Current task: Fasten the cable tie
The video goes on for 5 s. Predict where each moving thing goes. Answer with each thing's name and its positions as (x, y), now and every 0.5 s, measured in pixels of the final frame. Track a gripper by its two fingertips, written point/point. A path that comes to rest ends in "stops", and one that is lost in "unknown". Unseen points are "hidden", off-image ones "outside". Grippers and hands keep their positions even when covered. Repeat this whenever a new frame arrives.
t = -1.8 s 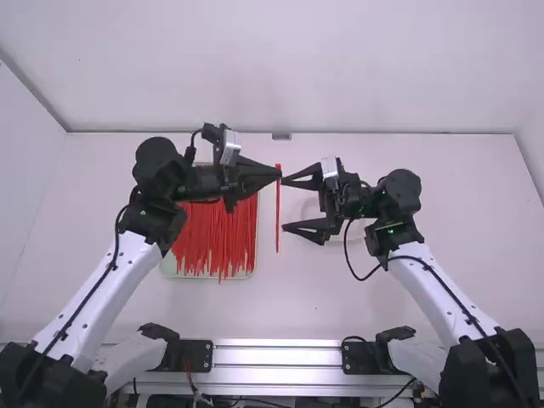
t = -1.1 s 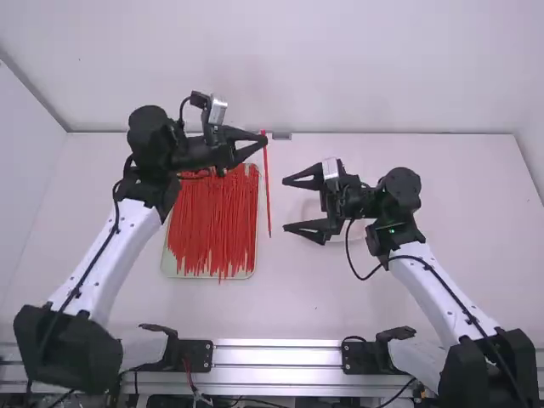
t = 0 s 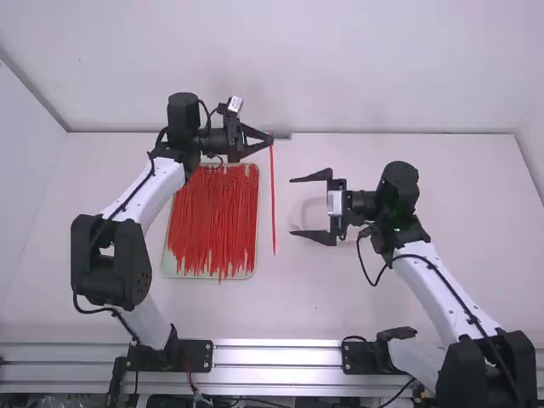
red cable tie: (273, 194) (274, 194) (283, 200) (283, 200) (283, 199) (284, 198) (285, 197) (285, 197) (286, 195) (286, 193) (287, 182)
robot's left gripper: (273, 140)/(273, 140) (274, 139)/(274, 139) (286, 145)/(286, 145) stops
robot's right gripper: (291, 231)/(291, 183) (292, 231)/(291, 187) (281, 233)/(278, 205) (279, 228)/(278, 217) (279, 228)/(279, 224) (280, 226)/(280, 226) (281, 226)/(281, 226) (282, 225)/(282, 225) (283, 223)/(283, 223) (283, 219)/(283, 219) (281, 215)/(281, 215)

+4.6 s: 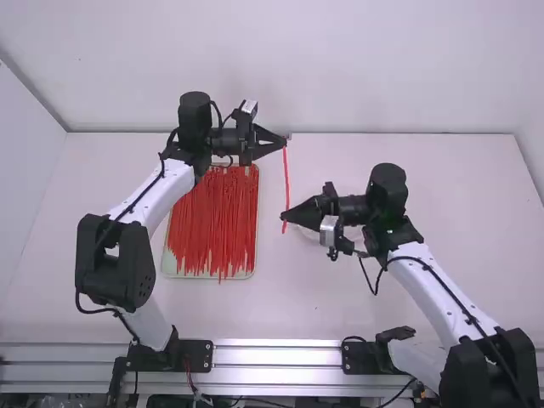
red cable tie: (286, 192) (287, 180) (288, 168) (287, 160) (282, 163) (279, 166) (278, 164) stops
robot's left gripper: (286, 142)/(286, 142) (286, 142)/(286, 142) (286, 138)/(286, 138) (288, 124)/(288, 124) (287, 140)/(287, 140) (285, 141)/(285, 141) (281, 140)/(281, 140) (284, 132)/(284, 132) (287, 140)/(287, 140) stops
robot's right gripper: (283, 216)/(283, 216) (281, 217)/(281, 217) (283, 198)/(283, 198) (285, 178)/(285, 178) (279, 179)/(279, 179) (272, 183)/(272, 183) (274, 177)/(274, 177) (273, 171)/(273, 171) (277, 168)/(277, 168) (275, 169)/(275, 169) (273, 172)/(273, 172)

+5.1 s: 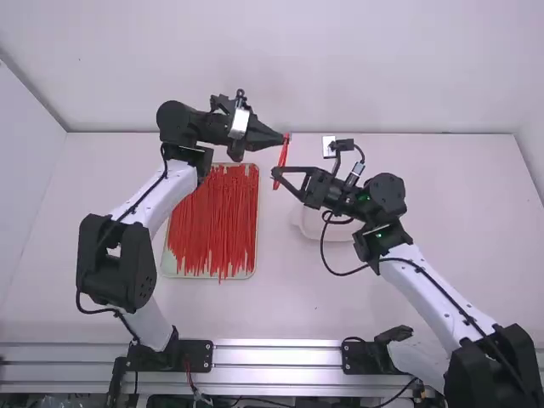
red cable tie: (281, 161) (282, 163) (283, 164) (285, 164) (286, 165) (284, 167) (283, 169) (288, 176) (294, 181) (298, 184) (307, 181)
robot's left gripper: (287, 140)/(287, 140) (288, 143)/(288, 143) (289, 144)/(289, 144) (293, 148)/(293, 148) (291, 154)/(291, 154) (291, 160)/(291, 160) (285, 156)/(285, 156) (295, 169)/(295, 169) (297, 173)/(297, 173) (298, 180)/(298, 180) (292, 209)/(292, 209)
robot's right gripper: (274, 171)/(274, 171) (274, 171)/(274, 171) (276, 167)/(276, 167) (284, 161)/(284, 161) (284, 165)/(284, 165) (286, 164)/(286, 164) (293, 156)/(294, 155) (295, 153)/(296, 152) (294, 154)/(294, 154) (299, 157)/(299, 157) (323, 143)/(323, 143)

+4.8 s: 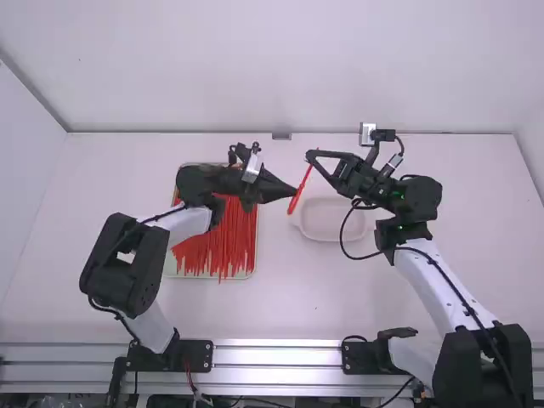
red cable tie: (301, 186) (315, 174) (314, 180) (293, 195) (293, 193) (296, 186) (299, 185) (293, 189) (297, 182) (299, 184) (302, 185)
robot's left gripper: (296, 191)/(296, 191) (292, 211)/(292, 211) (279, 173)/(274, 203) (292, 159)/(281, 198) (303, 164)/(290, 204) (303, 178)/(298, 192) (304, 186)/(303, 187) (309, 174)/(297, 203) (303, 188)/(303, 188) (303, 192)/(303, 192) (301, 195)/(301, 195)
robot's right gripper: (309, 153)/(309, 153) (325, 142)/(325, 142) (321, 149)/(321, 149) (295, 163)/(295, 163) (295, 161)/(295, 161) (296, 160)/(296, 160) (296, 159)/(296, 159) (296, 158)/(296, 158) (302, 150)/(302, 150) (306, 151)/(306, 151) (314, 152)/(314, 152)

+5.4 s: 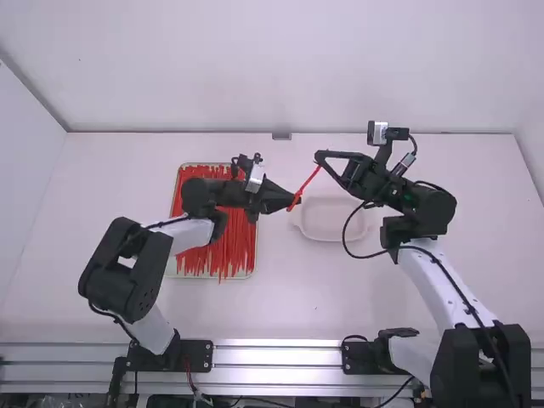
red cable tie: (304, 186) (306, 183) (303, 185) (297, 193) (293, 194) (295, 191) (296, 189) (298, 185) (299, 185) (301, 182) (303, 178)
robot's left gripper: (299, 200)/(299, 200) (297, 204)/(295, 211) (296, 180)/(289, 213) (280, 156)/(273, 193) (292, 161)/(280, 199) (295, 164)/(282, 200) (302, 169)/(288, 206) (304, 181)/(295, 201) (300, 193)/(300, 193) (303, 185)/(299, 196) (301, 190)/(301, 190)
robot's right gripper: (319, 154)/(319, 154) (318, 144)/(318, 144) (317, 145)/(317, 145) (306, 153)/(306, 153) (300, 155)/(300, 155) (305, 151)/(305, 151) (306, 150)/(306, 150) (306, 150)/(306, 150) (308, 147)/(308, 147) stops

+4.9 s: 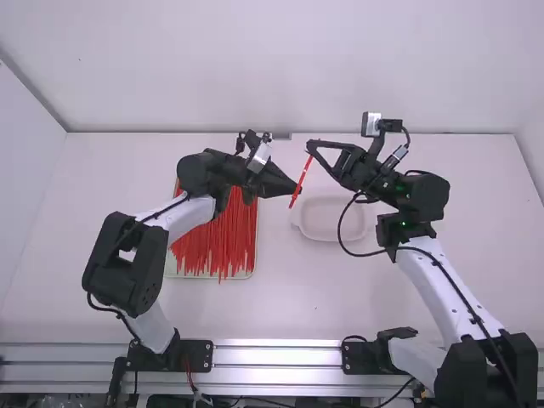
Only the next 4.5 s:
red cable tie: (303, 178) (303, 176) (305, 173) (308, 167) (311, 160) (314, 153) (309, 173) (320, 182) (329, 186) (342, 206)
robot's left gripper: (301, 190)/(301, 190) (301, 193)/(301, 193) (300, 192)/(300, 192) (300, 191)/(300, 191) (298, 202)/(298, 202) (295, 193)/(289, 215) (270, 163)/(266, 187) (258, 152)/(262, 160) (251, 169)/(262, 175) (249, 185)/(261, 195)
robot's right gripper: (309, 145)/(309, 145) (309, 142)/(309, 142) (314, 139)/(314, 139) (317, 136)/(317, 136) (325, 116)/(325, 116) (327, 110)/(327, 110) (312, 132)/(312, 132) (319, 146)/(319, 146) (330, 150)/(330, 150) (344, 171)/(344, 171)

